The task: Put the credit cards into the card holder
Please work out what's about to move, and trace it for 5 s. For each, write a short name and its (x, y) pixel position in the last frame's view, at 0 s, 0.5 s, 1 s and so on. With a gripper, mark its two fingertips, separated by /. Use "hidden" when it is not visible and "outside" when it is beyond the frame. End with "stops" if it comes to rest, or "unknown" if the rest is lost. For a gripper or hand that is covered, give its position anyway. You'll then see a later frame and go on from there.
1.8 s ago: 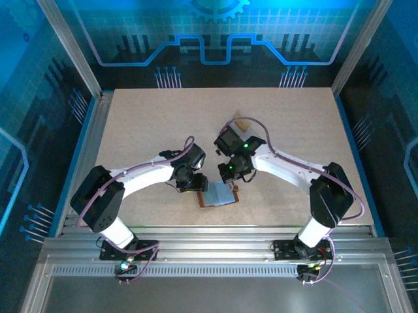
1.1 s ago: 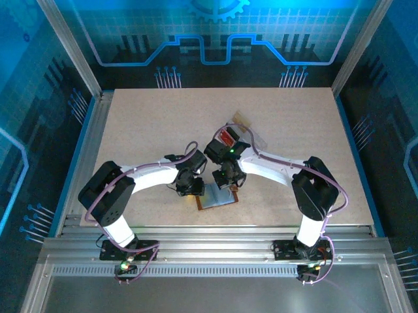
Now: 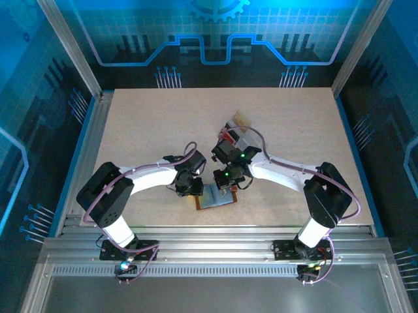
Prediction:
robot's right gripper: (221, 184)/(221, 184) (219, 186)/(219, 186) (219, 185)/(219, 185) (217, 184)/(217, 184) (217, 185)/(217, 185) (218, 187)/(218, 187) (219, 192)/(219, 192) stops

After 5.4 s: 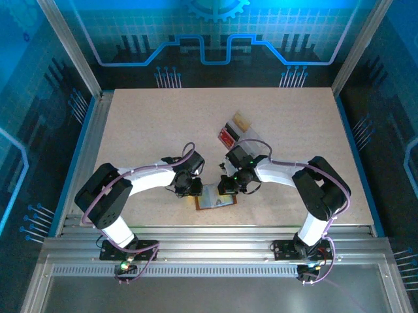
white credit card: (219, 194) (219, 194) (219, 194) (219, 194) (217, 194) (215, 195) (212, 195) (211, 195) stops
robot's right gripper: (220, 195)/(220, 195) (222, 196)/(222, 196) (221, 196)/(221, 196) (220, 195)/(220, 195) (219, 192)/(219, 192) (216, 194)/(216, 194) (213, 195)/(213, 195) (210, 195)/(215, 195) (215, 194)/(219, 194) stops

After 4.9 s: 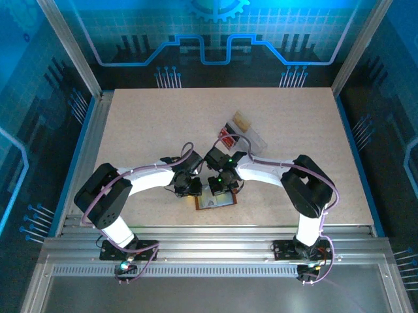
robot's left gripper: (194, 195)/(199, 195) (194, 195)/(199, 195) (194, 195)/(199, 195) (194, 195)/(199, 195) (194, 195)/(199, 195) (194, 196)/(199, 195) (194, 196)/(199, 195) (194, 196)/(200, 194) (191, 196)/(200, 194) (175, 204)/(188, 201) (174, 202)/(189, 199)
robot's right gripper: (217, 192)/(217, 192) (214, 194)/(214, 194) (218, 192)/(221, 191) (220, 188)/(224, 186) (220, 190)/(225, 188) (220, 190)/(220, 190) (211, 189)/(212, 189) (204, 189)/(209, 189) (203, 190)/(210, 190) (184, 181)/(192, 181) (216, 157)/(223, 156)

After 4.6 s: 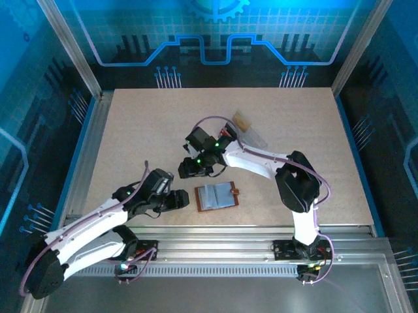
white credit card: hidden hidden hidden hidden (250, 151) (250, 150) (250, 150) (250, 149) (250, 147) (248, 145) (245, 142)
robot's left gripper: (173, 204)/(187, 200) (176, 199)/(192, 196) (204, 161)/(218, 155) (223, 145)/(233, 140) stops
robot's right gripper: (183, 176)/(191, 176) (225, 161)/(229, 160) (244, 149)/(257, 147) (246, 148)/(255, 145) (245, 146)/(253, 143) (248, 144)/(253, 142) (250, 142)/(253, 141) (251, 141)/(252, 140) (250, 140)/(250, 140) (248, 139)/(248, 139) (246, 136)/(246, 136)

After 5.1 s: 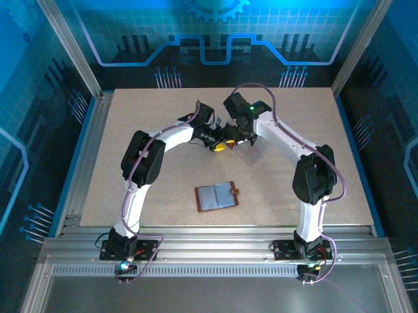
brown card holder with clear sleeves: (217, 197) (217, 197) (217, 197) (217, 197) (217, 198) (217, 198) (217, 198) (222, 196) (228, 195) (233, 194) (235, 193)
white credit card: (245, 142) (237, 160) (228, 178) (221, 193) (219, 195) (219, 195) (218, 196) (224, 195) (231, 194) (236, 192) (241, 189)
robot's left gripper: (224, 147)/(233, 141) (219, 145)/(227, 139) (195, 169)/(205, 165) (186, 189)/(198, 185) (191, 190)/(202, 188) (191, 197)/(203, 195) (191, 197)/(203, 195) (193, 196)/(205, 195) (201, 190)/(214, 191) stops
robot's right gripper: (245, 136)/(245, 136) (245, 144)/(245, 144) (229, 181)/(229, 181) (220, 187)/(220, 187) (220, 188)/(220, 188) (217, 190)/(220, 189) (217, 192)/(219, 192) (222, 194)/(222, 194) (235, 191)/(235, 191) (237, 188)/(237, 188) (243, 185)/(243, 185)

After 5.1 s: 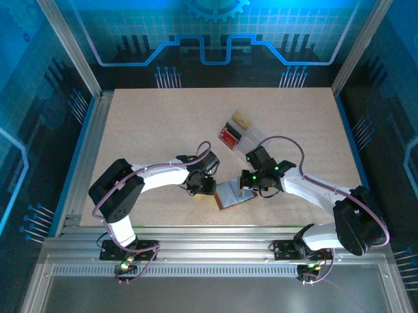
robot's left gripper: (202, 191)/(211, 192) (209, 190)/(214, 190) (211, 192)/(213, 192) stops

